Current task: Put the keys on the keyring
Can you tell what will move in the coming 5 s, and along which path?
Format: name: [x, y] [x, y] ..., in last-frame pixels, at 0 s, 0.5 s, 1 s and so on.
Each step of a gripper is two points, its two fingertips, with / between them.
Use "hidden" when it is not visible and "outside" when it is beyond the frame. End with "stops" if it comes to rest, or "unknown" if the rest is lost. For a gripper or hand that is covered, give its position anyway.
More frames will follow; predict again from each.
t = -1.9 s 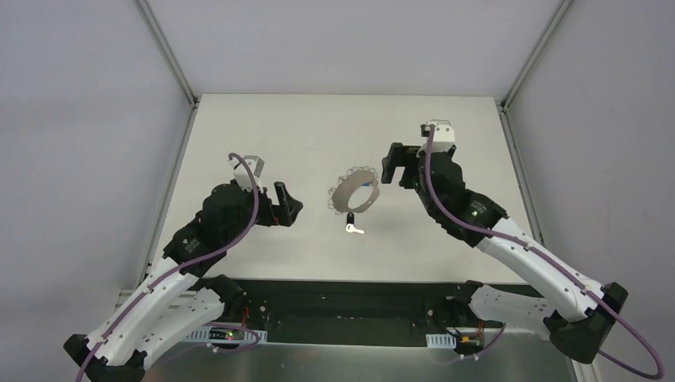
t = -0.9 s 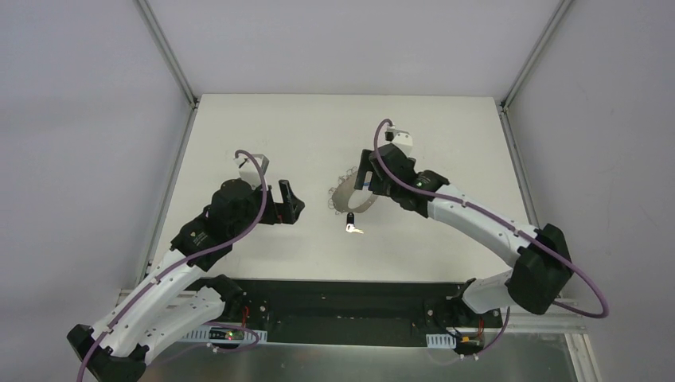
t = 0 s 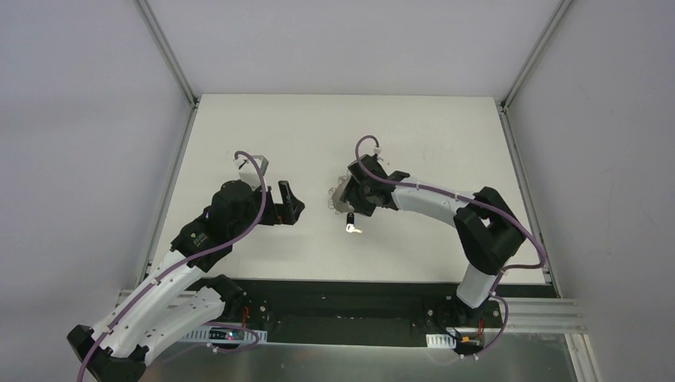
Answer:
metal ring plate with keyrings and blue tag: [354, 190] [354, 190] [354, 190] [354, 190] [353, 192] [352, 204] [347, 218] [328, 236] [321, 232] [307, 241] [300, 257]
silver key with black tag: [352, 224] [352, 224] [352, 224] [352, 224] [352, 224] [352, 225] [350, 249] [349, 256] stops
robot's left gripper: [274, 202]/[303, 205] [275, 202]/[304, 205] [275, 202]/[304, 205] [275, 203]/[304, 206] [276, 203]/[305, 207] [276, 204]/[305, 207] [281, 205]/[308, 209] [293, 200]/[315, 209] [300, 201]/[312, 219] [303, 215]/[303, 225] [300, 225]/[298, 238]
robot's right gripper: [341, 201]/[355, 208] [342, 204]/[349, 209] [344, 206]/[348, 209] [346, 208]/[346, 209] [350, 207]/[350, 207] [354, 199]/[354, 199] [350, 208]/[350, 208] [333, 212]/[333, 212] [318, 217]/[318, 217] [304, 221]/[305, 221] [299, 232]/[299, 232]

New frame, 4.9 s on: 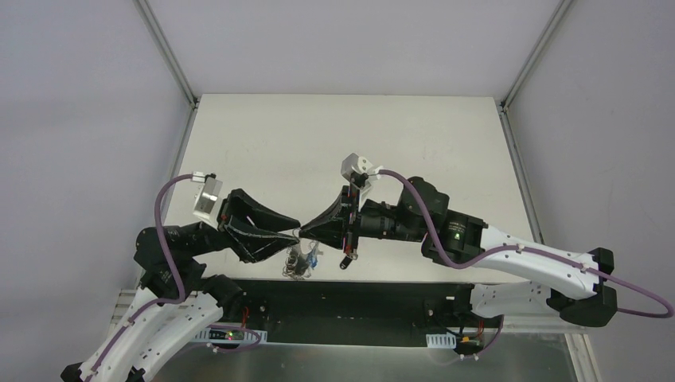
metal ring plate with keyrings and blue tag: [299, 256] [306, 259] [299, 263] [299, 263] [299, 263] [305, 258] [300, 271] [303, 277] stops
robot's left gripper: [300, 223]/[298, 237] [299, 231]/[297, 242] [300, 232]/[298, 240] [301, 233]/[299, 241] [302, 237]/[301, 238] [302, 238]/[302, 238] [302, 237]/[302, 238] [304, 232]/[304, 232] [300, 217]/[304, 227] [290, 213]/[302, 230] [286, 213]/[302, 232]
robot's right gripper: [299, 231]/[299, 231] [303, 237]/[303, 237] [304, 238]/[304, 238] [304, 240]/[304, 240] [304, 240]/[304, 240] [308, 241]/[308, 237] [326, 240]/[329, 225] [318, 243]/[323, 230] [323, 258]/[333, 248] [334, 292]/[345, 287] [325, 301]/[335, 298]

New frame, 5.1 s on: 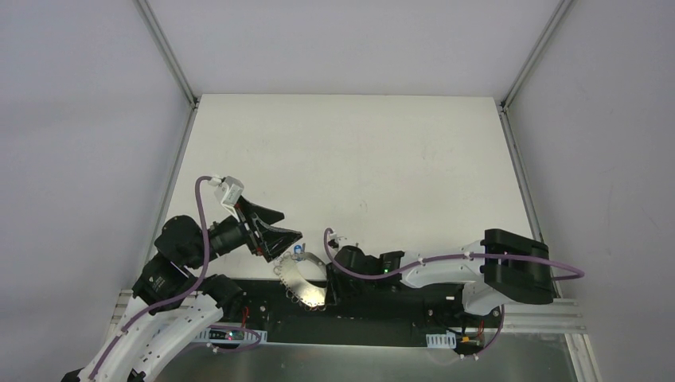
metal ring plate with keyrings and blue tag: [304, 279] [304, 279] [309, 277] [322, 278] [331, 276] [316, 259] [306, 253] [304, 257] [301, 263] [307, 255] [305, 257]
robot's left gripper: [285, 214]/[302, 232] [283, 213]/[301, 231] [285, 214]/[301, 233] [284, 213]/[296, 237] [290, 213]/[296, 241] [297, 216]/[295, 247] [301, 230]/[298, 241] [303, 230]/[298, 245] [302, 237]/[298, 248] stops
robot's right gripper: [326, 301]/[334, 299] [328, 300]/[329, 300] [331, 293]/[331, 293] [331, 275]/[331, 275] [332, 263]/[332, 263] [319, 244]/[319, 244] [309, 237]/[309, 237] stops

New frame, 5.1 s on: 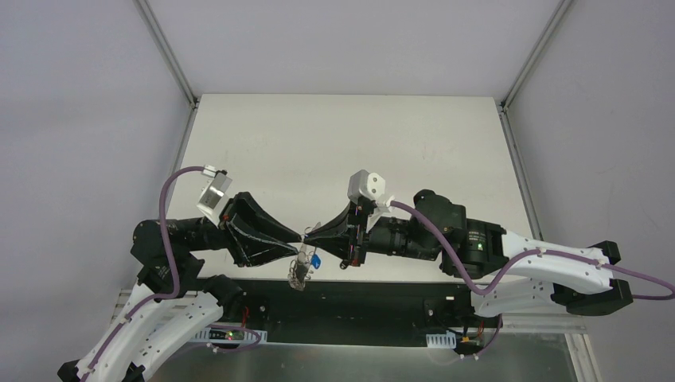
robot's left gripper: [301, 238]/[298, 248] [301, 239]/[298, 248] [300, 239]/[298, 247] [299, 244]/[299, 245] [300, 244]/[300, 244] [301, 244]/[300, 244] [304, 236]/[304, 236] [305, 230]/[305, 230] [303, 233]/[303, 233] [298, 237]/[298, 237] [298, 236]/[298, 237]
robot's right gripper: [304, 238]/[304, 237] [302, 239]/[302, 239] [300, 239]/[300, 239] [300, 241]/[300, 241] [301, 245]/[302, 240] [310, 252]/[313, 239] [333, 231]/[341, 219] [354, 234]/[363, 231] [345, 253]/[352, 249] stops

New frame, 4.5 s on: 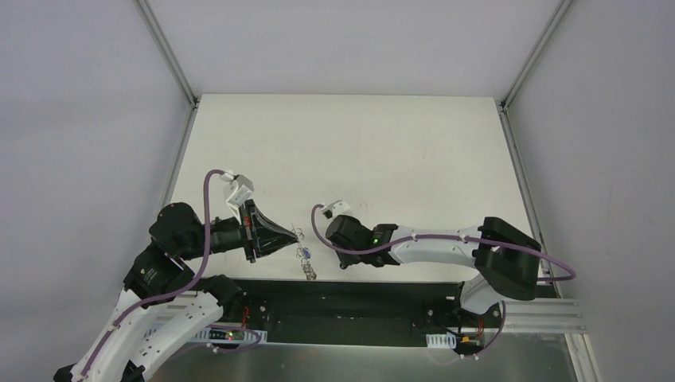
metal ring plate with keyrings and blue tag: [305, 254] [304, 254] [304, 253] [303, 252] [305, 258] [311, 265] stops
silver key with black tag: [349, 256] [349, 257] [348, 257] hidden [351, 249] [342, 267] [328, 264] [317, 262] stops
robot's left gripper: [298, 237]/[298, 237] [298, 236]/[298, 237] [298, 236]/[298, 236] [298, 236]/[298, 236] [300, 241]/[300, 242] [304, 250]/[304, 251] stops
robot's right gripper: [340, 255]/[347, 251] [344, 255]/[351, 251] [347, 254]/[348, 254] [346, 248]/[346, 248] [352, 248]/[352, 248] [342, 266]/[342, 266] [326, 256]/[326, 256] [318, 257]/[318, 257] [311, 253]/[311, 253] [311, 248]/[311, 248] [312, 247]/[312, 247]

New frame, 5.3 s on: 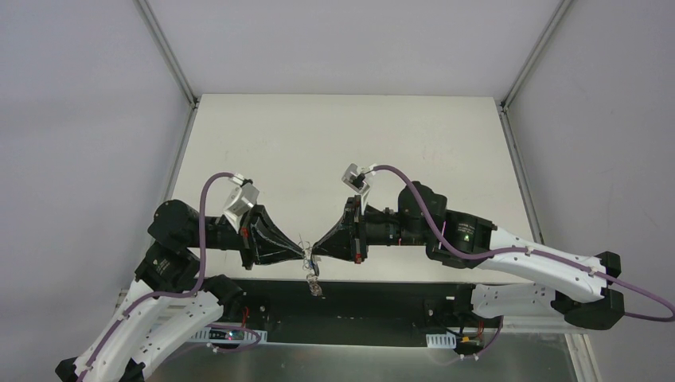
metal ring plate with keyrings and blue tag: [311, 268] [310, 271] [308, 269] [311, 265] [310, 265] [307, 265] [305, 267] [305, 268] [307, 271] [312, 278] [317, 285]
silver key with black tag: [314, 264] [310, 266] [310, 266] [311, 261] [308, 259] [306, 261] [306, 263] [307, 265] [309, 268] [313, 275] [318, 282]
robot's left gripper: [305, 254]/[305, 255] [303, 255]/[303, 256] [303, 254]/[303, 254] [304, 248]/[303, 249] [301, 247]/[301, 248] [299, 250]/[299, 250] [298, 251]/[298, 251] [297, 251]/[297, 252] [297, 258]/[294, 266] [299, 266]/[296, 273] [305, 262]/[303, 268]
robot's right gripper: [312, 248]/[312, 248] [313, 250]/[313, 250] [318, 261]/[321, 251] [321, 268]/[321, 250] [314, 262]/[314, 243] [307, 261]/[306, 244] [303, 259]/[302, 250] [302, 255]/[302, 255] [312, 249]/[312, 249] [324, 261]/[325, 260] [317, 276]/[317, 276]

